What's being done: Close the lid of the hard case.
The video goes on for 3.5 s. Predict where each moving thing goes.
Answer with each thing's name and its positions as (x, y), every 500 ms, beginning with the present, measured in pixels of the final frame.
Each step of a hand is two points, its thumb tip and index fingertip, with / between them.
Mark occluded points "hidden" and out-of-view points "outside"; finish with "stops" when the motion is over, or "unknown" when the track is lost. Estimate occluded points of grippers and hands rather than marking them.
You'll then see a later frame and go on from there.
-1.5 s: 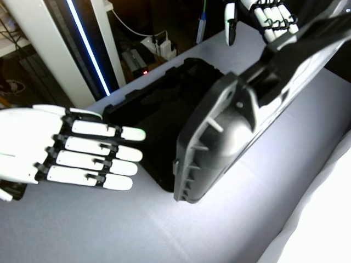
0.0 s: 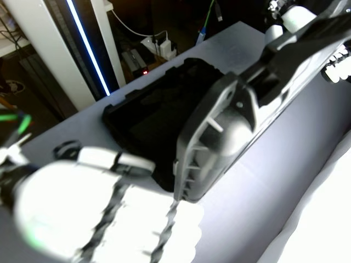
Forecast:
black hard case lid: (261, 99) (247, 91) (226, 84) (197, 85) (183, 90) (181, 97) (181, 111) (181, 111)
left robot hand: (154, 167)/(203, 212) (155, 144)/(207, 187) (148, 125)/(202, 163) (131, 118)/(184, 148) (120, 123)/(169, 150) (111, 130)/(152, 157) (105, 126)/(144, 148) (113, 102)/(152, 113)
right robot hand: (271, 53)/(335, 82) (270, 45)/(322, 75) (262, 37)/(306, 67) (245, 29)/(286, 60) (233, 24)/(270, 56) (230, 25)/(265, 51) (228, 32)/(271, 38) (228, 27)/(278, 27)

